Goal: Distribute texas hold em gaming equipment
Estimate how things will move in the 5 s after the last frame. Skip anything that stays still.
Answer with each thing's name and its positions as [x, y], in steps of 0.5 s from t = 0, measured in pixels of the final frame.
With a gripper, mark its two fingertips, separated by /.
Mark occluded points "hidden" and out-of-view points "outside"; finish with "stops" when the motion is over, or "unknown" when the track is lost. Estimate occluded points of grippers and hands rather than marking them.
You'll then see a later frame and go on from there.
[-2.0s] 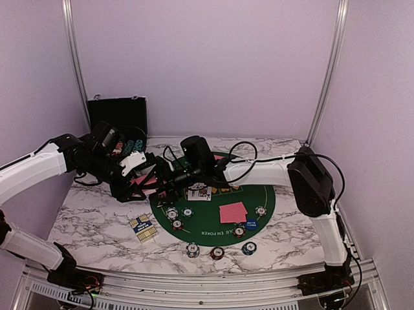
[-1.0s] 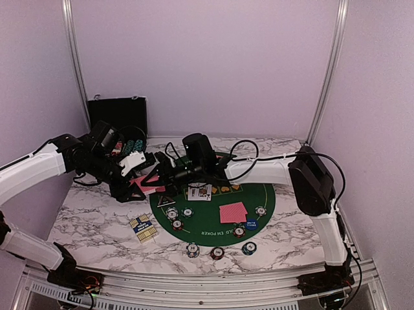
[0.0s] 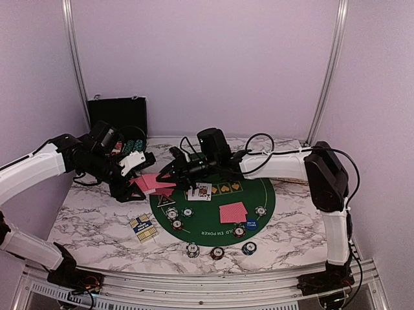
red-backed clubs card: [158, 181] [161, 179] [170, 174] [195, 161] [210, 163] hidden hidden hidden [209, 189] stops
robot's right gripper: [157, 180]/[161, 186] [160, 176]/[162, 178] [170, 176]/[170, 176] [196, 156]/[196, 156] [220, 170]/[220, 170] [212, 178]/[212, 178] [207, 193]/[211, 186] [203, 199]/[212, 183] [213, 161]/[235, 153] [222, 170]/[241, 174] [201, 169]/[217, 176]

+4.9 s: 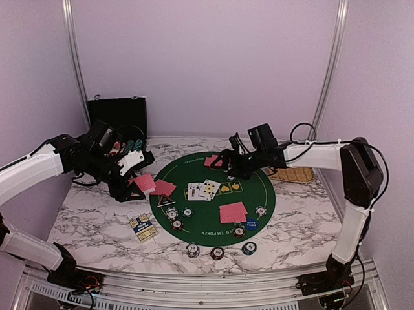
red-backed playing card: [144, 183] [144, 183] [144, 183] [144, 182] [144, 181] [144, 182] [147, 183] [152, 183] [157, 183] [165, 179] [189, 176]
robot's right gripper: [210, 167]/[226, 174] [168, 166]/[180, 175] [150, 176]/[162, 187] [138, 178]/[149, 188] [135, 185]/[145, 195] [137, 185]/[147, 194] [147, 183]/[154, 190] [152, 182]/[157, 190] [155, 179]/[158, 183] [166, 177]/[166, 177] [189, 173]/[189, 173]

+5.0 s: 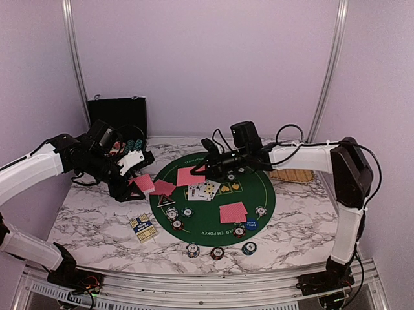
red-backed playing card: [191, 176] [210, 185] [221, 191] stops
robot's right gripper: [192, 173]/[192, 173] [221, 179]/[221, 179] [220, 187]/[220, 187] [220, 188]/[222, 189] [221, 182]/[228, 185] [222, 170]/[233, 173] [182, 164]/[199, 168] [150, 182]/[164, 191] [139, 182]/[151, 192] [138, 185]/[149, 194] [146, 182]/[155, 189]

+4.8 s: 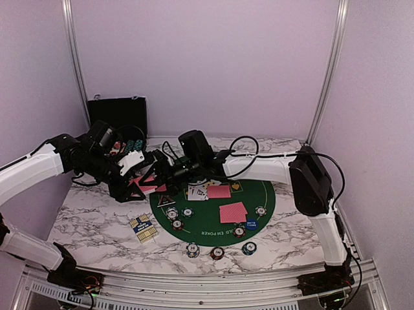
red-backed card deck: [143, 185] [143, 185] [143, 185] [143, 185] [143, 185] [143, 185] [142, 185] [139, 184] [134, 183] [129, 183] [126, 185]
red-backed playing card: [144, 183] [147, 183] [148, 182] [149, 182] [149, 182] [153, 181] [181, 179] [210, 185] [219, 192] stops
robot's left gripper: [138, 183]/[144, 197] [138, 183]/[144, 197] [138, 183]/[144, 197] [138, 184]/[143, 198] [138, 184]/[143, 198] [138, 184]/[143, 198] [137, 184]/[142, 198] [135, 183]/[141, 197] [128, 182]/[134, 195] [123, 183]/[130, 195] [121, 184]/[128, 196]
robot's right gripper: [141, 184]/[151, 192] [148, 181]/[156, 188] [152, 182]/[156, 186] [156, 181]/[159, 183] [159, 181]/[159, 182] [166, 177]/[166, 177] [190, 175]/[190, 175] [224, 183]/[224, 183] [228, 191]/[228, 191] [229, 188]/[229, 188] [230, 193]/[233, 195]

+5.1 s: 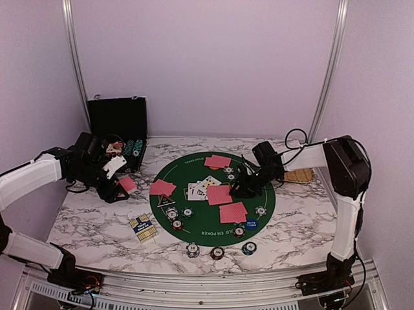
red-backed card deck: [126, 185] [124, 192] [125, 196] [125, 199] [125, 200] [127, 204] [125, 206] stops
robot's left gripper: [120, 185]/[128, 197] [118, 191]/[126, 202] [118, 192]/[127, 202] [118, 201]/[128, 210] [120, 201]/[129, 210] [116, 198]/[130, 213] [113, 188]/[129, 202] [101, 166]/[121, 176] [96, 171]/[115, 175] [94, 166]/[114, 168] [86, 174]/[106, 174]
robot's right gripper: [230, 193]/[235, 196] [226, 183]/[243, 191] [225, 175]/[243, 183] [224, 170]/[242, 178] [224, 170]/[242, 178] [224, 167]/[242, 175] [227, 163]/[246, 171] [266, 156]/[289, 160] [309, 172]/[333, 178] [321, 177]/[343, 187] [314, 170]/[338, 176]

